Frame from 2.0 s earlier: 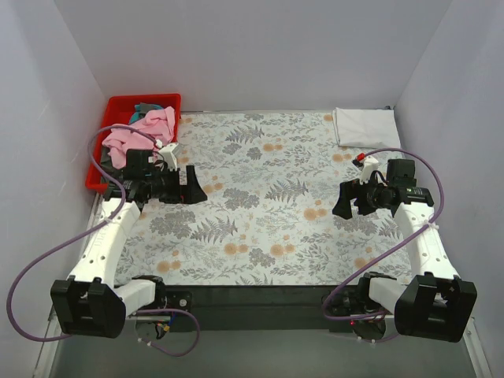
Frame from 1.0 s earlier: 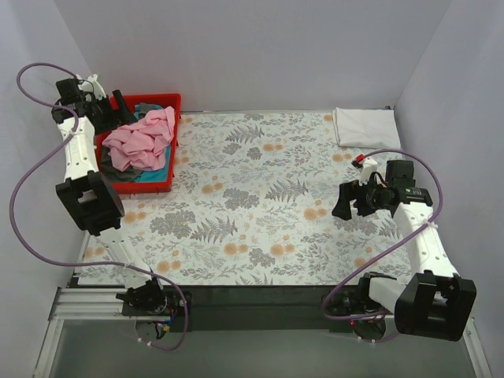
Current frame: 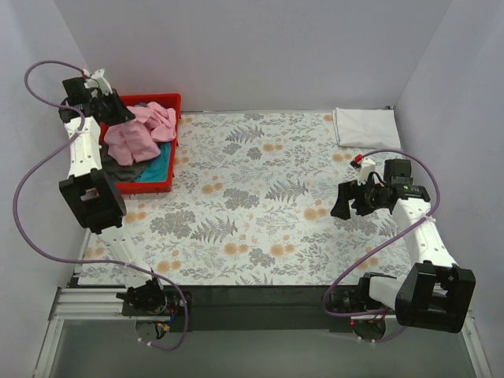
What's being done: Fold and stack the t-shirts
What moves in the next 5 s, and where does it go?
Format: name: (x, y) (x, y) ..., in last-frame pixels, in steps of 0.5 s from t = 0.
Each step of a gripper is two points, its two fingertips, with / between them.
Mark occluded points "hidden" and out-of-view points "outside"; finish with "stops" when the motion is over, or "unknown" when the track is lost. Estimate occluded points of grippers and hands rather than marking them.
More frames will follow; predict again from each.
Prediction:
pink t-shirt: (140, 133) (198, 135) (247, 163) (269, 199) (269, 199) (271, 199) (273, 202) (276, 211) (280, 212) stops
robot's left gripper: (134, 116)/(135, 116) (178, 53)/(179, 53) (171, 134)/(174, 130) (207, 211)/(218, 217) (216, 233)/(227, 249) (222, 234)/(223, 235) (211, 194)/(212, 195) (206, 193)/(211, 196) (220, 199)/(230, 210) (222, 212)/(231, 223) (222, 212)/(231, 223)
robot's right gripper: (331, 212)/(351, 206) (331, 213)/(351, 206) (333, 210)/(352, 203) (327, 208)/(344, 202) (322, 194)/(339, 188) (324, 192)/(324, 192) (336, 206)/(336, 206) (339, 229)/(342, 226) (343, 191)/(348, 185) (345, 173)/(349, 168) (343, 178)/(348, 172)

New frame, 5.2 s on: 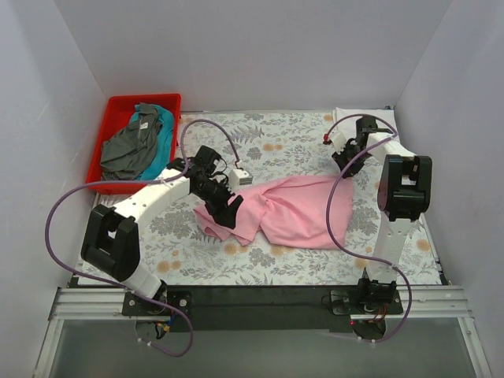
pink t-shirt: (282, 212) (282, 212) (282, 212) (282, 212) (282, 212) (282, 212) (282, 212) (283, 212) (284, 212) (283, 192) (280, 169)
robot's left gripper: (229, 216)/(235, 227) (231, 236)/(231, 245) (237, 237)/(236, 245) (241, 230)/(241, 238) (243, 231)/(242, 239) (248, 227)/(248, 234) (252, 230)/(251, 234) (257, 226)/(257, 228) (252, 226)/(252, 228) (222, 140)/(223, 141) (170, 62)/(172, 63)
robot's right gripper: (343, 177)/(345, 175) (344, 182)/(344, 182) (344, 186)/(344, 186) (344, 187)/(344, 187) (345, 187)/(345, 187) (346, 188)/(346, 188) (346, 188)/(346, 188) (346, 189)/(346, 189) (347, 190)/(347, 190) (360, 148)/(360, 148) (401, 73)/(401, 73)

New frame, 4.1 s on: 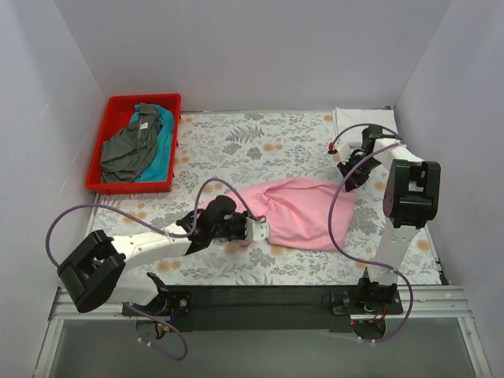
pink t-shirt: (285, 213) (283, 189) (280, 166) (277, 143) (282, 211) (274, 237) (270, 230) (273, 224) (274, 232) (275, 240) (275, 240)
robot's left gripper: (252, 223)/(252, 225) (220, 138)/(221, 139) (168, 58)/(170, 59) (131, 72)/(133, 73) (59, 100)/(63, 101) (164, 152)/(166, 152) (195, 158)/(196, 159) (200, 143)/(201, 143) (208, 162)/(209, 163) (209, 207)/(210, 208) (210, 222)/(212, 223)
robot's right gripper: (347, 190)/(347, 190) (361, 144)/(361, 144) (405, 67)/(405, 67) (450, 60)/(450, 60) (492, 82)/(492, 82) (385, 139)/(385, 139) (351, 163)/(351, 163) (351, 148)/(351, 148) (351, 152)/(351, 152) (354, 167)/(354, 167) (351, 178)/(351, 178)

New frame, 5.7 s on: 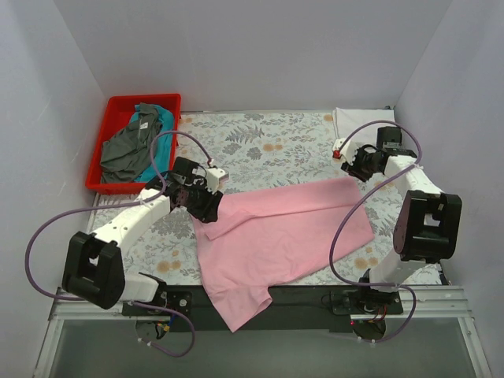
pink t-shirt: (275, 239) (272, 226) (270, 218) stops
robot's left gripper: (210, 213)/(217, 219) (204, 213)/(211, 217) (205, 186)/(213, 188) (206, 188)/(215, 191) (206, 194)/(215, 197) (206, 194)/(214, 197) (206, 193)/(213, 196) (205, 195)/(213, 199) (203, 196)/(212, 200) (203, 200)/(211, 204) (207, 201)/(213, 203)
robot's right gripper: (350, 174)/(353, 166) (345, 193)/(348, 188) (347, 175)/(351, 171) (343, 201)/(348, 195) (340, 213)/(345, 208) (345, 216)/(345, 216) (358, 238)/(363, 231) (355, 196)/(361, 189) (349, 192)/(353, 183) (352, 192)/(354, 187) (353, 191)/(354, 188)

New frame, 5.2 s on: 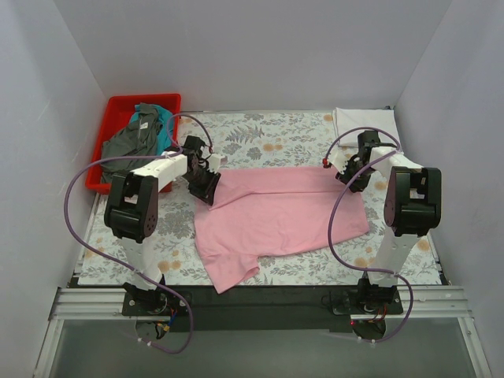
robot's left gripper: (208, 202)/(213, 204) (211, 196)/(212, 196) (211, 193)/(212, 194) (211, 193)/(212, 194) (212, 179)/(214, 180) (215, 167)/(216, 168) (213, 160)/(215, 161) (214, 167)/(215, 168) (215, 187)/(216, 188) (217, 195)/(219, 196) (216, 189)/(221, 192)
robot's right gripper: (353, 191)/(354, 188) (354, 184)/(354, 184) (355, 184)/(356, 181) (356, 180)/(356, 178) (355, 161)/(355, 161) (354, 149)/(354, 149) (354, 143)/(354, 143) (351, 151)/(351, 151) (350, 159)/(350, 159) (350, 168)/(352, 160) (351, 151)/(356, 139)

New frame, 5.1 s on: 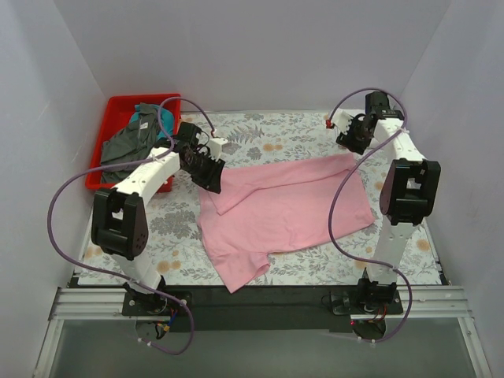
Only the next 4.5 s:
pink t-shirt: (278, 212) (278, 212) (278, 212) (278, 212) (275, 207) (273, 202) (272, 200) (279, 204) (285, 209) (285, 209)
robot's left gripper: (216, 189)/(221, 192) (213, 191)/(220, 193) (210, 192)/(217, 194) (212, 186)/(218, 187) (213, 183)/(217, 183) (215, 170)/(219, 171) (235, 163)/(240, 165) (237, 171)/(242, 173) (248, 183)/(253, 185) (249, 178)/(252, 180)
robot's right gripper: (351, 151)/(355, 139) (353, 169)/(353, 166) (354, 179)/(355, 170) (346, 156)/(348, 149) (340, 172)/(343, 168) (337, 169)/(341, 163) (340, 170)/(344, 164) (338, 176)/(342, 171) stops

